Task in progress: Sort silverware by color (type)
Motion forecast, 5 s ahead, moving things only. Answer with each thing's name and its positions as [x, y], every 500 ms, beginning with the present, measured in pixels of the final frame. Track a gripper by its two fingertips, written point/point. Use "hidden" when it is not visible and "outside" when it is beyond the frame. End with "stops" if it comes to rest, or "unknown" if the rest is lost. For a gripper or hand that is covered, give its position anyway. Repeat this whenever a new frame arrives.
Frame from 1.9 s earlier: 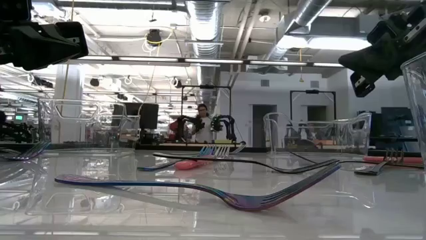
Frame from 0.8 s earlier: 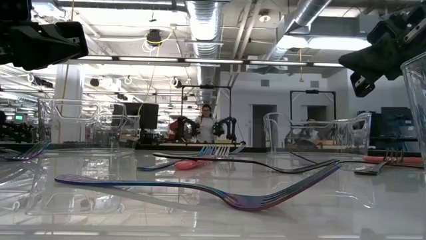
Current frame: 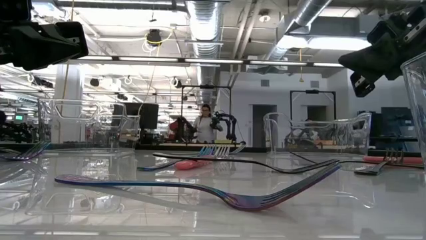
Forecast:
black fork: [353, 161] [353, 161] [353, 161] [353, 161] [353, 161] [353, 161] [353, 161] [353, 162] [338, 151] [283, 67] [282, 39]
dark metal fork: [381, 165] [381, 165] [381, 165] [381, 165] [381, 165] [381, 165] [381, 165] [387, 165] [387, 164] [397, 169] [401, 170]
clear plastic bin: [418, 107] [418, 107] [418, 107] [418, 107] [418, 106] [418, 106] [419, 105] [420, 101] [422, 97] stops
robot's left gripper: [88, 51]/[88, 51] [88, 51]/[88, 51] [98, 48]/[98, 48] [113, 31]/[113, 31] [118, 45]/[118, 45] [126, 66]/[126, 66] [139, 75]/[139, 74] [139, 85]/[140, 81] stops
robot's right gripper: [339, 63]/[337, 66] [339, 63]/[337, 66] [339, 63]/[337, 66] [338, 62]/[336, 64] [324, 38]/[324, 39] [332, 61]/[330, 69] [353, 124]/[344, 130] [354, 171]/[346, 166] [326, 153]/[325, 153] [268, 59]/[268, 60] [274, 25]/[274, 25]

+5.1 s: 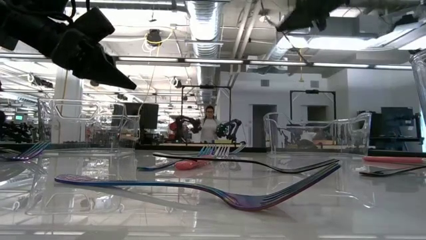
black fork: [285, 37] [299, 97] [305, 129] [313, 140] [312, 147] stops
iridescent fork: [180, 160] [180, 160] [180, 160] [180, 160] [180, 160] [180, 160] [180, 160] [180, 160] [180, 160] [161, 158] [144, 106]
robot's left gripper: [139, 85]/[139, 78] [139, 86]/[139, 78] [138, 86]/[139, 78] [138, 86]/[138, 77] [128, 97]/[124, 88] [148, 64]/[145, 57] [184, 106]/[196, 98] [186, 145]/[203, 142] [177, 163]/[196, 162] [175, 153]/[176, 153] [170, 69]/[170, 69]
robot's right gripper: [278, 32]/[279, 33] [296, 97]/[296, 97] [301, 124]/[301, 124] [314, 127]/[312, 126] [300, 84]/[301, 85] [301, 52]/[301, 57] [320, 39]/[317, 49] [335, 43]/[330, 52] [336, 42]/[330, 51] [337, 41]/[331, 50] [320, 15]/[316, 29]

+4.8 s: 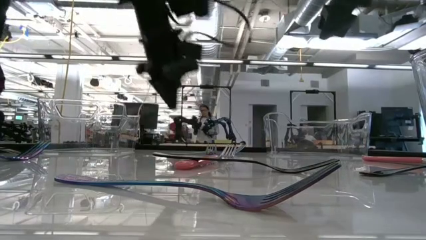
iridescent fork: [156, 107] [126, 105] [103, 120] [94, 145] stops
pink-handled fork: [203, 159] [203, 159] [203, 159] [203, 159] [203, 159] [203, 159] [203, 159] [228, 127] [259, 86] [290, 45] hidden
robot's left gripper: [179, 101]/[179, 101] [131, 74]/[131, 74] [114, 111]/[115, 111] [107, 105]/[117, 104] [154, 65]/[159, 57] [198, 98]/[205, 88] [218, 125]/[231, 120] [208, 167]/[224, 166] [209, 167]/[212, 167] [304, 47]/[306, 44] outside
robot's right gripper: [327, 27]/[322, 39] outside/[276, 15] [240, 10]/[243, 25] [239, 12]/[242, 28] [255, 32]/[257, 46] [339, 45]/[333, 56] [365, 18]/[357, 32] outside/[401, 4] outside outside outside

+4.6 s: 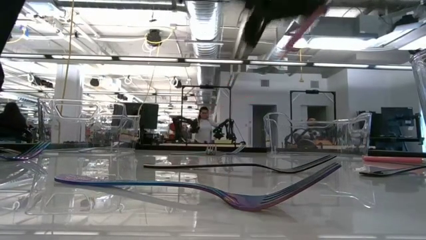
robot's left gripper: outside outside outside outside outside outside outside outside [154, 23]/[147, 9] [148, 58]/[143, 44] [122, 59]/[113, 45]
robot's right gripper: outside outside outside outside outside outside outside outside [316, 9]/[309, 24] [248, 57]/[242, 69] [208, 84]/[208, 96]

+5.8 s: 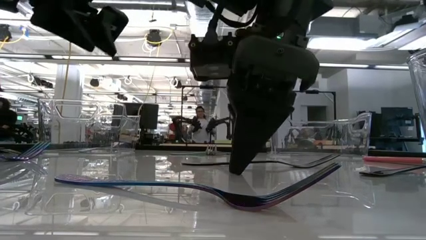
black fork: [262, 161] [265, 161] [265, 161] [265, 161] [265, 161] [263, 129] [271, 107] [293, 113] [310, 121] [311, 135] [311, 147]
robot's left gripper: [117, 52]/[105, 40] [112, 51]/[98, 38] [130, 47]/[120, 36] [137, 50]/[132, 40] [137, 52]/[133, 42] [138, 52]/[134, 43] [140, 53]/[138, 44] [139, 55]/[140, 44] [136, 53]/[137, 41] [134, 54]/[135, 40] [97, 74]/[97, 61]
robot's right gripper: [247, 193]/[246, 188] [246, 119]/[246, 122] [257, 128]/[253, 127] [267, 154]/[254, 150] [278, 185]/[267, 180] [265, 166]/[265, 166] [269, 78]/[269, 78] [292, 85]/[292, 85] [312, 120]/[312, 120] [314, 126]/[314, 126] [312, 106]/[313, 108]

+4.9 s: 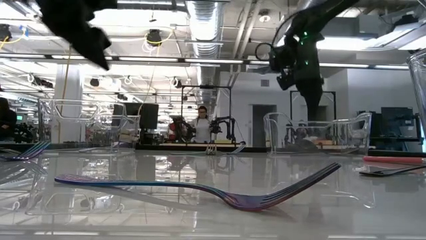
iridescent fork: [19, 155] [19, 155] [19, 155] [27, 154] [67, 150] [112, 127] [161, 79] [149, 62] [120, 79] [108, 106] [95, 133]
robot's left gripper: [112, 67]/[113, 53] [46, 92]/[53, 81] outside/[12, 143] outside [31, 161]/[32, 161] [154, 127]/[154, 126] [200, 63]/[200, 63] [162, 58]/[162, 57] [118, 75]/[118, 74] [102, 101]/[102, 101] [101, 118]/[102, 118]
robot's right gripper: [314, 112]/[315, 113] [297, 72]/[297, 75] [296, 43]/[296, 48] [299, 40]/[298, 45] [306, 38]/[305, 44] [311, 25]/[310, 33] [311, 4]/[309, 13] outside/[302, 2] outside stops

